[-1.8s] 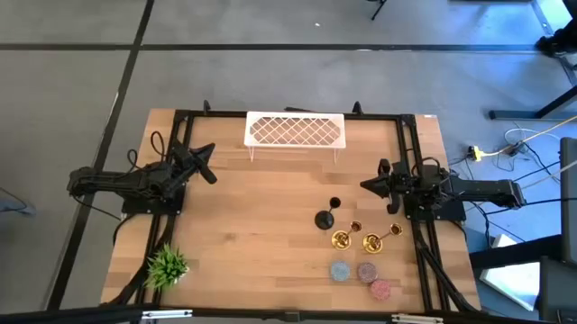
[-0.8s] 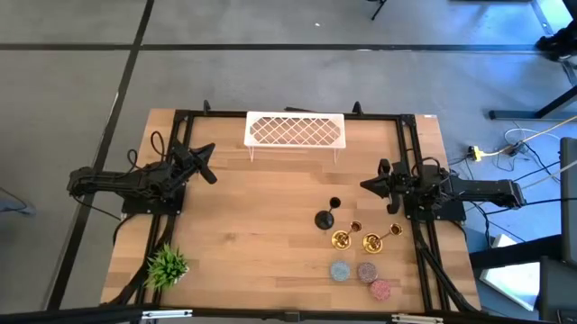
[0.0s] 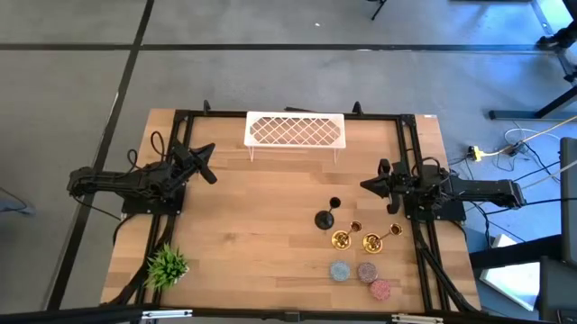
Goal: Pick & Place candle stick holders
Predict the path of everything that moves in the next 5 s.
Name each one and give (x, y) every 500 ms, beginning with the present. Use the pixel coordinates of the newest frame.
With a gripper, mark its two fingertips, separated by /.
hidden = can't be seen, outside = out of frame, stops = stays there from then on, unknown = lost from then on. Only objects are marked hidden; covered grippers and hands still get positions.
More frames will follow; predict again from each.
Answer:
robot's left gripper: (215, 145)/(215, 145) (215, 145)/(215, 145) (212, 140)/(212, 140) (210, 152)/(210, 152) (214, 160)/(214, 161) (239, 160)/(239, 160) (241, 160)/(241, 160) (243, 160)/(243, 161) (242, 165)/(242, 166) (248, 169)/(248, 169) (249, 171)/(249, 171)
robot's right gripper: (360, 184)/(360, 184) (365, 175)/(365, 175) (381, 145)/(381, 145) (394, 138)/(394, 138) (402, 141)/(402, 141) (379, 166)/(379, 166) (354, 186)/(354, 185) (340, 177)/(340, 176) (399, 190)/(403, 183) (424, 226)/(429, 219) (413, 258)/(418, 251)

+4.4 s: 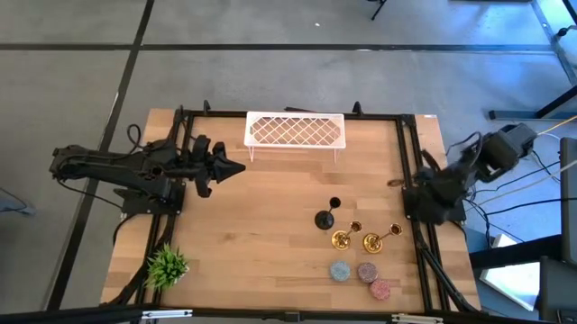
robot's left gripper: (246, 168)/(246, 168) (249, 171)/(249, 171) (250, 164)/(250, 164) (250, 160)/(249, 160) (249, 162)/(249, 162) (250, 166)/(250, 166) (268, 203)/(268, 203) (299, 205)/(298, 211) (313, 199)/(314, 207) (329, 201)/(331, 208) (330, 204)/(332, 211)
robot's right gripper: (421, 222)/(426, 216) (417, 252)/(422, 244) (394, 266)/(402, 260) (385, 253)/(394, 248) (378, 251)/(386, 246) (382, 281)/(389, 275) (378, 300)/(382, 294) (375, 224)/(372, 216) (382, 193)/(382, 183) (385, 182)/(387, 172) (384, 183)/(387, 172)

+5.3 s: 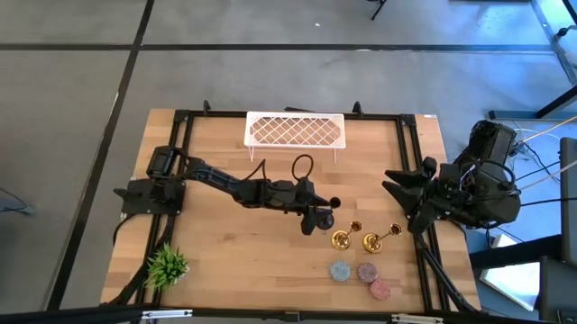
black candlestick holder: (327, 215) (327, 215) (327, 215) (327, 215) (327, 215) (327, 215) (329, 218) (318, 189) (290, 144) (266, 113) (256, 108)
robot's left gripper: (330, 205)/(332, 212) (330, 205)/(332, 211) (331, 204)/(333, 211) (332, 205)/(334, 211) (332, 205)/(335, 211) (336, 209)/(339, 214) (334, 212)/(334, 212) (330, 191)/(330, 191) (282, 121)/(282, 122) (271, 105)/(272, 106) (260, 102)/(261, 102)
robot's right gripper: (384, 183)/(387, 173) (384, 184)/(386, 173) (384, 184)/(386, 173) (383, 184)/(386, 174) (383, 184)/(386, 174) (383, 185)/(386, 174) (383, 185)/(386, 174) (382, 185)/(385, 174) (378, 180)/(382, 170) (355, 158)/(360, 148) (334, 146)/(341, 137)

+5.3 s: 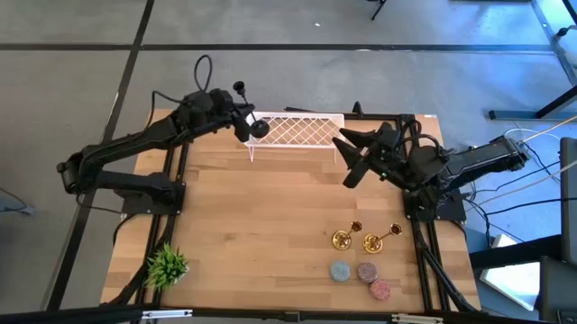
robot's left gripper: (254, 106)/(254, 107) (259, 110)/(260, 110) (258, 108)/(259, 109) (261, 109)/(262, 110) (260, 109)/(260, 109) (260, 109)/(262, 112) (254, 107)/(258, 112) (247, 114)/(251, 120) (257, 157)/(257, 162) (273, 192)/(274, 198) (298, 223)/(301, 228)
robot's right gripper: (333, 139)/(340, 130) (329, 134)/(335, 126) (329, 133)/(335, 125) (328, 133)/(335, 124) (328, 133)/(335, 124) (328, 133)/(335, 124) (328, 132)/(335, 124) (328, 131)/(335, 123) (328, 131)/(335, 123) (332, 152)/(337, 143) (361, 187)/(362, 177)

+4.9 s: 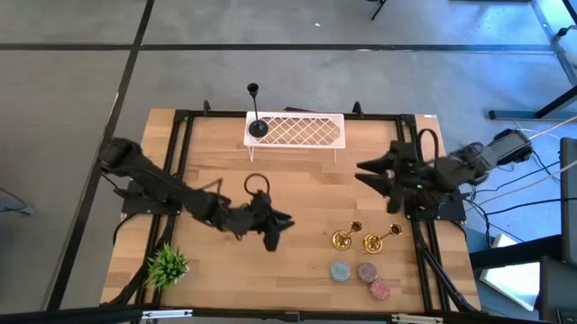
gold candlestick holder: (345, 236) (345, 236) (345, 236) (346, 236) (346, 235) (349, 239) (350, 240) (347, 228) (335, 210) (334, 202) (332, 195)
round blue tin: (340, 271) (340, 271) (340, 271) (340, 271) (340, 271) (337, 281) (331, 301) (329, 309) stops
robot's left gripper: (292, 218)/(295, 223) (324, 233)/(327, 239) (337, 222)/(340, 228) (341, 225)/(344, 231) (354, 227)/(356, 233) (353, 225)/(355, 229) (353, 224)/(354, 224) (350, 213)/(351, 214) (341, 195)/(341, 196) (335, 183)/(336, 183) (336, 181)/(336, 182)
robot's right gripper: (356, 177)/(357, 167) (370, 207)/(370, 196) (378, 217)/(377, 206) (380, 219)/(379, 209) (380, 218)/(379, 207) (379, 216)/(379, 205) (379, 214)/(378, 203) (379, 214)/(378, 203) (378, 213)/(378, 201) (360, 211)/(361, 197) (332, 202)/(333, 186)

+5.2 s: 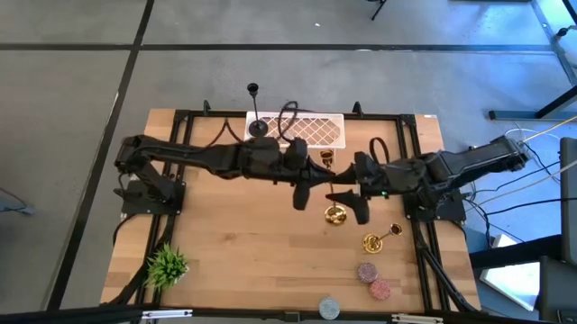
gold candlestick holder: (332, 193) (316, 177) (308, 174) (305, 166) (307, 169) (307, 172) (307, 162) (300, 143) (287, 126) (282, 113) (282, 103)
robot's left gripper: (334, 175)/(334, 176) (318, 161)/(318, 162) (314, 159)/(313, 159) (311, 150)/(311, 151) (312, 156)/(312, 157) (313, 159)/(313, 159) (311, 148)/(311, 150) (275, 115)/(277, 120) (258, 137)/(261, 141) (234, 140)/(234, 140) (214, 139)/(214, 140)
robot's right gripper: (325, 195)/(327, 181) (314, 172)/(316, 166) (308, 172)/(312, 161) (308, 177)/(310, 164) (304, 173)/(308, 160) (301, 171)/(303, 164) (302, 159)/(302, 159) (300, 134)/(300, 133) (281, 124)/(281, 123) (278, 112)/(279, 112) (278, 101)/(279, 100)

